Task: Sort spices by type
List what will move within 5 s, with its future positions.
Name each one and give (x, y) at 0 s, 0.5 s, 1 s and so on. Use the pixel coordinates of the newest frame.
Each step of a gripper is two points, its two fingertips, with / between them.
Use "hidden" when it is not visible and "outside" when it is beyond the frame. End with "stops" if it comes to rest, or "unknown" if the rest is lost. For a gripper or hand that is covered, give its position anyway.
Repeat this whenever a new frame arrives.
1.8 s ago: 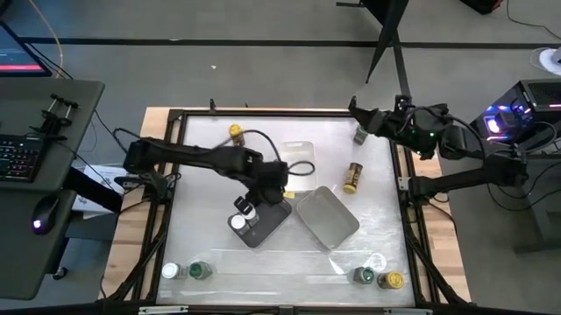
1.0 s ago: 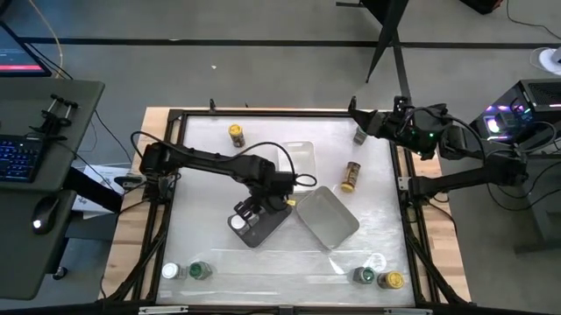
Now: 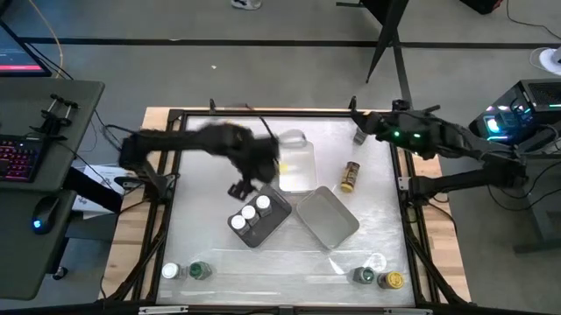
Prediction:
yellow-capped spice bottle: (350, 177) (352, 177) (351, 177) (348, 168) (344, 147) (339, 125) (333, 122) (326, 125) (319, 126) (313, 124) (301, 119)
robot's left gripper: (266, 175)/(258, 189) (267, 132)/(266, 148) (276, 145)/(274, 160) (279, 142)/(277, 158) (279, 136)/(279, 152) (305, 137)/(304, 151) (318, 129)/(314, 141) (322, 127)/(320, 138) (322, 125)/(321, 135) (315, 117)/(316, 127) (297, 132)/(297, 143)
robot's right gripper: (351, 115)/(362, 120) (354, 159)/(373, 156) (344, 168)/(361, 172) (343, 172)/(359, 177) (347, 166)/(357, 168) (339, 107)/(340, 113) (323, 112)/(322, 118) (324, 111)/(322, 118) (318, 110)/(316, 117) (325, 101)/(322, 112) (364, 84)/(358, 93)

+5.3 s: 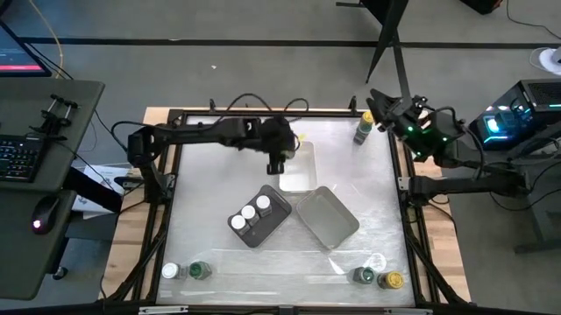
yellow-capped spice bottle: hidden (237, 136) (237, 136) (237, 136) (237, 136) (237, 136) (237, 136) (233, 137) (241, 134) (281, 130) (299, 137)
robot's left gripper: (288, 145)/(288, 156) (288, 147)/(288, 158) (289, 145)/(290, 158) (291, 136)/(291, 150) (242, 118)/(249, 128) (231, 120)/(240, 128) (232, 125)/(240, 133) (228, 129)/(236, 138) (235, 131)/(239, 139) (285, 110)/(288, 121) (298, 129)/(298, 140)
robot's right gripper: (371, 90)/(367, 98) (363, 96)/(361, 105) (362, 97)/(361, 106) (361, 99)/(359, 107) (359, 101)/(359, 109) (358, 103)/(359, 110) (353, 105)/(356, 113) (350, 106)/(353, 114) (360, 99)/(360, 106) (369, 96)/(368, 102) (365, 99)/(364, 105)

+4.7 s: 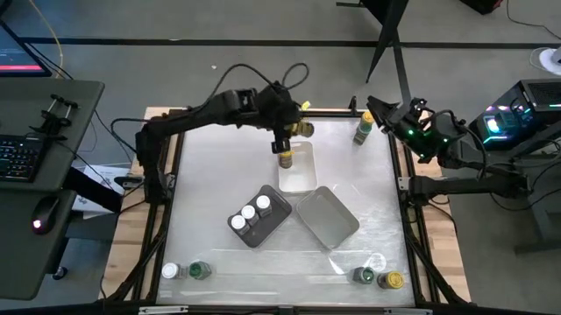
yellow-capped spice bottle: (300, 129) (298, 143) (299, 153) (297, 153) stops
robot's left gripper: (294, 119)/(295, 131) (295, 135)/(295, 146) (296, 143)/(296, 153) (295, 143)/(295, 155) (292, 144)/(292, 156) (291, 143)/(292, 155) (291, 143)/(292, 155) (291, 141)/(292, 157) (292, 140)/(293, 156) (289, 119)/(292, 136) (263, 127)/(268, 138)
robot's right gripper: (368, 97)/(367, 103) (364, 99)/(364, 105) (362, 102)/(362, 108) (361, 103)/(362, 108) (361, 103)/(362, 109) (361, 104)/(361, 109) (360, 106)/(360, 110) (360, 106)/(360, 110) (356, 106)/(359, 112) (347, 115)/(356, 122) (341, 106)/(354, 114)

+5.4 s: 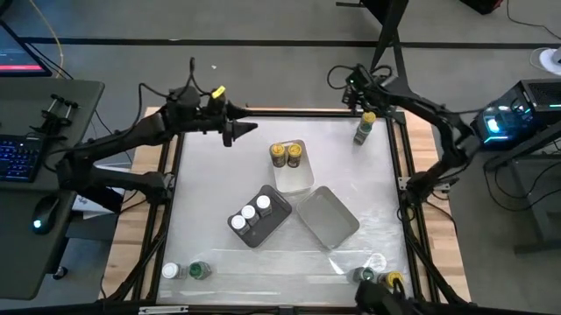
yellow-capped spice bottle: (366, 122) (366, 122) (366, 122) (366, 122) (363, 117) (347, 104) (327, 132) (306, 160) (300, 166) (298, 168) hidden
robot's left gripper: (254, 113)/(257, 125) (252, 109)/(257, 119) (251, 110)/(257, 120) (247, 126)/(252, 136) (246, 125)/(251, 136) (242, 121)/(246, 133) stops
robot's right gripper: (356, 104)/(373, 109) (363, 113)/(380, 117) (361, 109)/(378, 115) (359, 115)/(375, 121) (363, 116)/(374, 118) (332, 98)/(343, 97) (306, 155)/(313, 148) (298, 160)/(306, 153) (294, 156)/(302, 148) (293, 163)/(301, 155) (293, 165)/(301, 157)

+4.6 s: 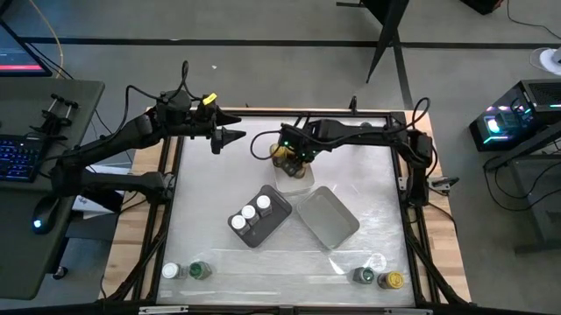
robot's right gripper: (293, 164)/(301, 156) (293, 165)/(301, 157) (294, 168)/(299, 158) (291, 168)/(295, 157) (290, 168)/(294, 153) (288, 168)/(290, 152) (295, 181)/(295, 180) (295, 172)/(295, 172) (294, 168)/(294, 168) (292, 171)/(292, 171) (298, 153)/(299, 152)

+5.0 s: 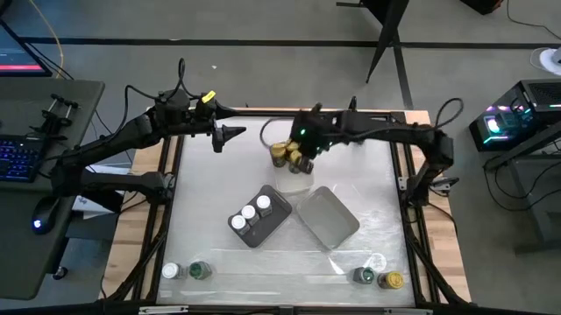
yellow-capped spice bottle: (390, 280) (390, 280) (390, 280) (390, 280) (390, 280) (389, 281) (389, 281) (389, 281) (395, 278) (355, 237) (300, 174)
green-capped spice bottle: (364, 276) (364, 276) hidden hidden hidden hidden hidden hidden hidden (337, 266) (333, 263)
robot's left gripper: (241, 113)/(246, 128) (241, 113)/(246, 128) (243, 119)/(246, 135) (245, 117)/(247, 130) (244, 117)/(247, 129) (244, 114)/(247, 127) (244, 114)/(247, 127) (244, 114)/(247, 127) (244, 113)/(246, 126) (234, 95)/(237, 111) (231, 101)/(235, 118)
robot's right gripper: (298, 153)/(299, 152) (336, 209)/(342, 196) (376, 278)/(383, 259) (391, 288)/(399, 269) (393, 292)/(400, 274) (392, 291)/(400, 273) (389, 293)/(397, 275) (392, 292)/(400, 275) (400, 287)/(406, 273) (352, 248)/(360, 236) (307, 186)/(317, 179)

